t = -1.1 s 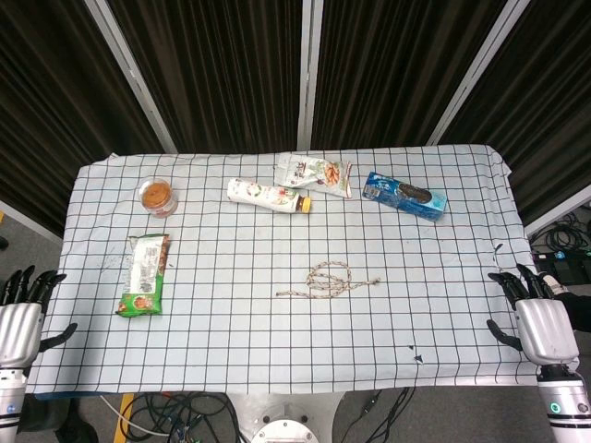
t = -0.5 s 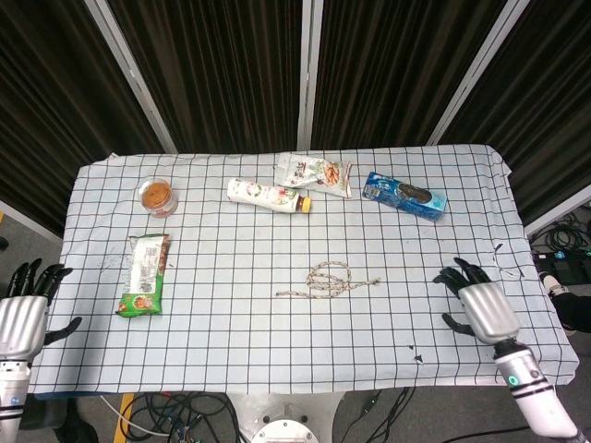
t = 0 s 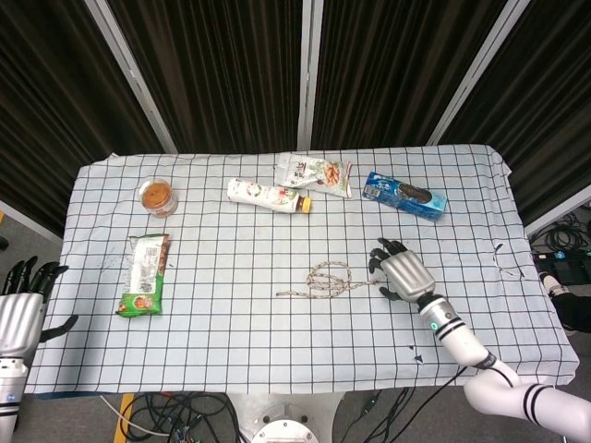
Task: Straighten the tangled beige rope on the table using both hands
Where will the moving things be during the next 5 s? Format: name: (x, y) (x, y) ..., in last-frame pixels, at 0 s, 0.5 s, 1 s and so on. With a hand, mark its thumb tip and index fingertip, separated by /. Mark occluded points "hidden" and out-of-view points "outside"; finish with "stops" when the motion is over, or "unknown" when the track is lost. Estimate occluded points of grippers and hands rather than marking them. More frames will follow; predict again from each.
left robot hand: (77, 316)/(68, 268) (76, 316)/(67, 268) (76, 317)/(66, 269) (77, 317)/(67, 269) (113, 298)/(115, 252) (197, 288)/(208, 265) (258, 293)/(267, 276) (279, 292)/(285, 279) (283, 295)/(287, 285) (284, 293)/(286, 288) (281, 289)/(283, 285)
right robot hand: (380, 288)/(371, 272) (369, 286)/(364, 278) (365, 283)/(362, 280) (364, 284)/(362, 281) (359, 284)/(357, 281) (353, 278)/(351, 274) stops

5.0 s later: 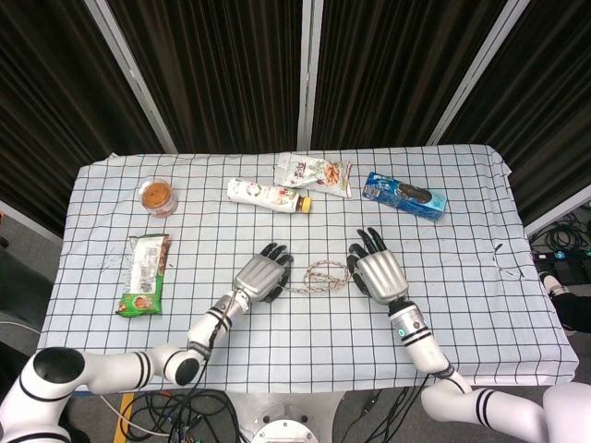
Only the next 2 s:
beige braided rope: (322, 278) (310, 272) (308, 270) (316, 276) (316, 278)
left robot hand: (281, 289)/(283, 285) (234, 270)/(235, 267) (174, 272)/(174, 268) stops
right robot hand: (354, 275)/(352, 271) (390, 269)/(388, 265) (439, 267)/(438, 263) (454, 274)/(453, 269) (452, 281)/(452, 276)

